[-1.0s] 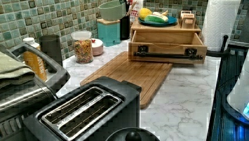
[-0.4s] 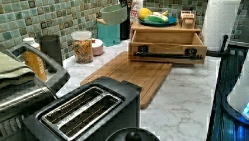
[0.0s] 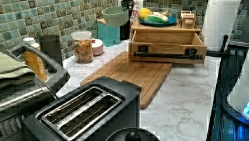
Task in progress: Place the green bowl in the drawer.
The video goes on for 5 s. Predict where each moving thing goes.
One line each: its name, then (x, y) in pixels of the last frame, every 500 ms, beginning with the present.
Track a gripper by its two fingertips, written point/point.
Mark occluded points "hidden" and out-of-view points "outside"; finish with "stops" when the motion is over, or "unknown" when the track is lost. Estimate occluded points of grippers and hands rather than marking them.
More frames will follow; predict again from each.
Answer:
green bowl: (116, 16) (134, 17) (153, 18) (157, 20) (156, 31) (159, 39) (161, 41) (164, 45) (166, 46) stops
black robot gripper: (126, 12)/(129, 13) (144, 15)/(147, 16) (162, 18)/(164, 19) (165, 22)/(167, 23) (164, 32)/(166, 33) (167, 41)/(170, 42) (170, 42)/(172, 42) (172, 45)/(176, 45) (172, 46)/(183, 45) (169, 44)/(186, 42) (168, 42)/(185, 41)

